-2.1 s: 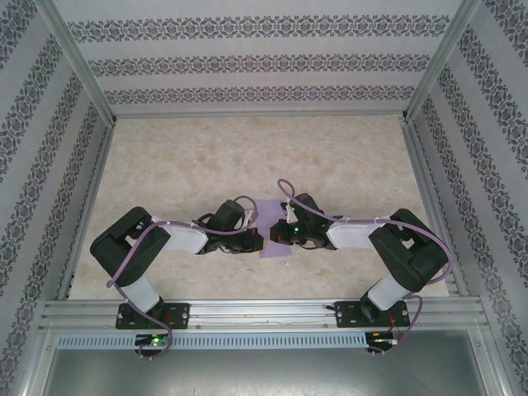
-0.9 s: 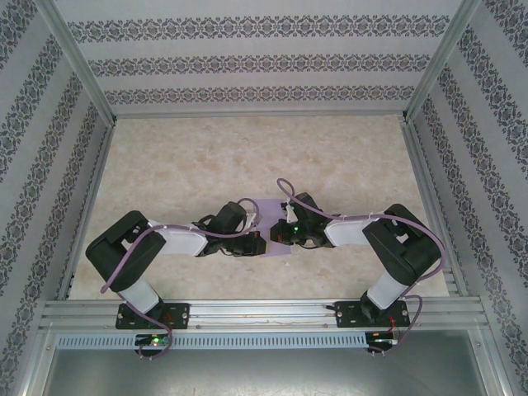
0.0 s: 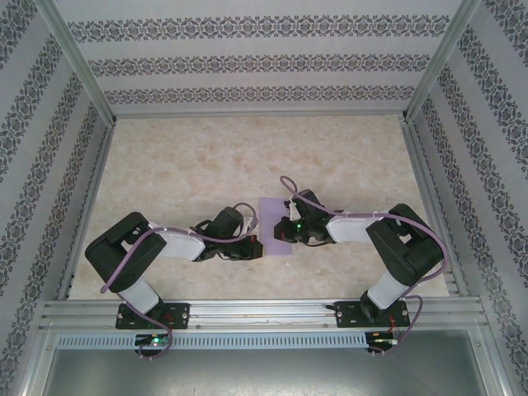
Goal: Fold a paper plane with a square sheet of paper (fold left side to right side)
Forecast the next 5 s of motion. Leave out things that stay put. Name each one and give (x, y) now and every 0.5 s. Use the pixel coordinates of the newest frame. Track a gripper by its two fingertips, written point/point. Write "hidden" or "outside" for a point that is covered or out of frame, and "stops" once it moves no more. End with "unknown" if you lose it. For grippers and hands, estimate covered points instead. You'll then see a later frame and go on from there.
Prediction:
purple paper sheet: (276, 226) (276, 224) (276, 224) (276, 224) (276, 224) (275, 223) (275, 223) (277, 210) (287, 172) (283, 164) (281, 166)
robot's left gripper: (263, 254)/(263, 254) (257, 246)/(261, 245) (263, 225)/(271, 224) (260, 228)/(270, 227) (266, 226)/(267, 226) (261, 224)/(261, 224) (260, 222)/(262, 221) (241, 202)/(253, 202) (243, 190)/(250, 192) (265, 192)/(270, 193) (267, 190)/(269, 191)
robot's right gripper: (275, 235)/(275, 235) (275, 229)/(277, 229) (290, 227)/(304, 230) (293, 231)/(306, 235) (288, 230)/(299, 234) (275, 225)/(286, 229) (269, 223)/(275, 225) (278, 206)/(278, 206) (292, 171)/(292, 171) (280, 176)/(280, 176) (280, 174)/(280, 174)

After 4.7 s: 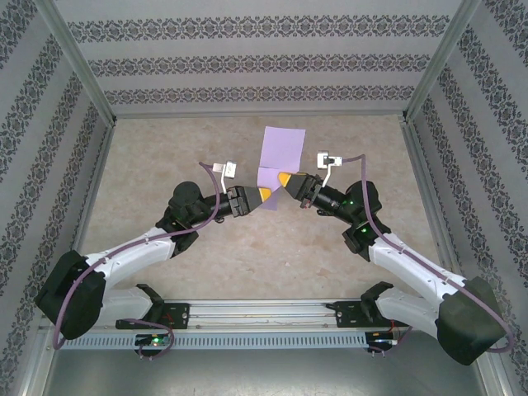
purple paper sheet: (280, 165) (282, 167) (266, 174) (236, 194) (249, 205) (247, 229) (257, 233) stops
robot's left gripper: (267, 191)/(270, 192) (267, 190)/(268, 190) (259, 191)/(259, 191) (234, 203)/(234, 203) (240, 219)/(240, 219) (250, 242)/(252, 243) (264, 247)/(271, 250) (269, 241)/(289, 244) (255, 216)/(273, 216) (223, 208)/(242, 206) (216, 213)/(234, 210)
robot's right gripper: (280, 176)/(280, 175) (280, 176)/(281, 175) (303, 189)/(317, 189) (329, 208)/(358, 214) (334, 213)/(363, 220) (332, 215)/(360, 223) (327, 216)/(353, 224) (322, 217)/(346, 225) (310, 215)/(331, 224) (285, 219)/(303, 224) (266, 225)/(274, 227)

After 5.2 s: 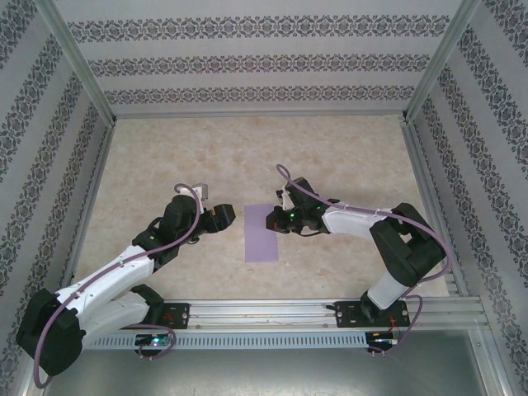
robot's left gripper: (216, 212)/(233, 210) (219, 218)/(233, 215) (232, 229)/(242, 226) (240, 237)/(249, 235) (242, 240)/(249, 238) (245, 239)/(251, 237) (248, 235)/(249, 235) stops
robot's right gripper: (266, 226)/(266, 226) (272, 234)/(272, 234) (272, 235)/(272, 235) (272, 235)/(272, 235) (272, 235)/(272, 235) (272, 235)/(272, 235) (272, 235)/(272, 235) (268, 227)/(278, 225) (251, 271)/(266, 250) (245, 260)/(255, 245) (251, 251)/(252, 251)

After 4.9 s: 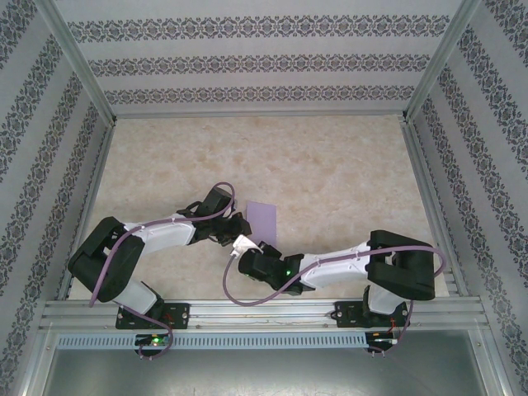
robot's left gripper: (249, 234)/(251, 233) (238, 226)/(247, 222) (248, 218)/(253, 216) (254, 221)/(256, 221) stops
robot's right gripper: (250, 252)/(251, 250) (258, 252)/(258, 252) (255, 253)/(255, 253) (254, 254)/(254, 254) (256, 251)/(256, 251) (260, 248)/(260, 248) (264, 245)/(264, 245) (266, 242)/(266, 242) (270, 241)/(270, 241) stops

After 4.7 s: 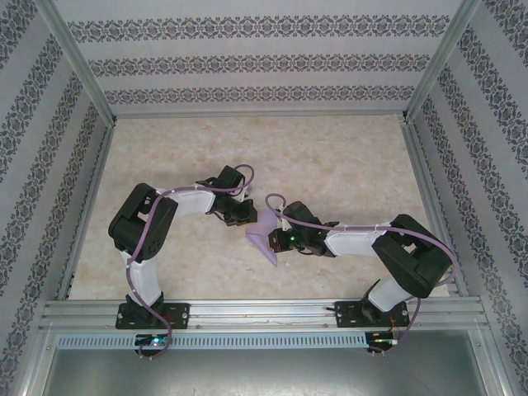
robot's left gripper: (254, 223)/(256, 222) (254, 223)/(256, 222) (254, 223)/(256, 222) (254, 222)/(257, 222) (245, 209)/(249, 209) (257, 237)/(259, 237) (262, 239)/(264, 239) stops
robot's right gripper: (270, 241)/(270, 241) (272, 241)/(272, 241) (271, 240)/(271, 240) (270, 241)/(270, 241) (270, 241)/(270, 241) (270, 241)/(270, 241) (270, 241)/(270, 241) (270, 241)/(270, 241) (269, 241)/(271, 241) (271, 231)/(277, 230) (266, 253)/(266, 253)

